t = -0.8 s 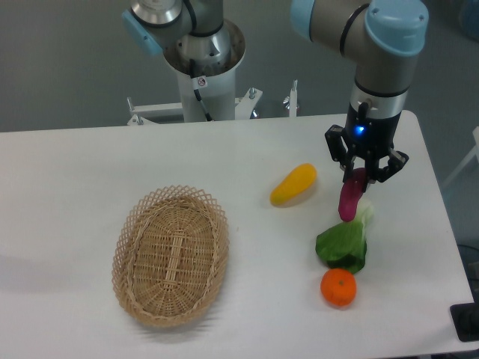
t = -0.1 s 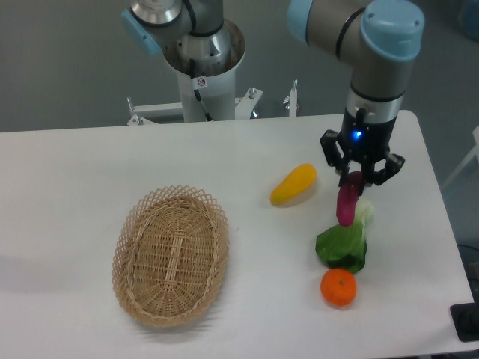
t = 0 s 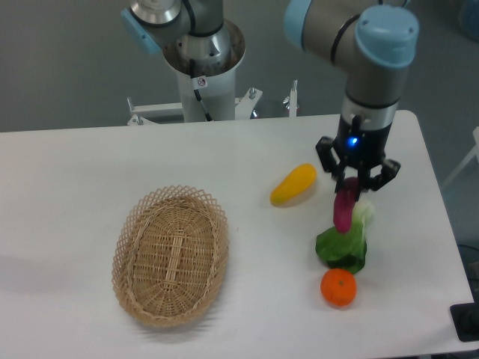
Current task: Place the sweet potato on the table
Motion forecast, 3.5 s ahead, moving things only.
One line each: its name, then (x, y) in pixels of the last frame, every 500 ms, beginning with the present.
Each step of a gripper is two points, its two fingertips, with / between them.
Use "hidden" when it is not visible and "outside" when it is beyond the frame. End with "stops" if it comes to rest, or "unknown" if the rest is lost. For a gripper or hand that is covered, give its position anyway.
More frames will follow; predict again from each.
purple sweet potato: (345, 205) (319, 258) (282, 292) (277, 292) (272, 291) stops
gripper: (353, 193)/(345, 189) (324, 243)/(315, 241) (288, 280)/(280, 278) (274, 280)/(266, 278) (292, 286)/(254, 273) (322, 287)/(278, 273) (379, 225)/(334, 205) (389, 197)/(347, 173)

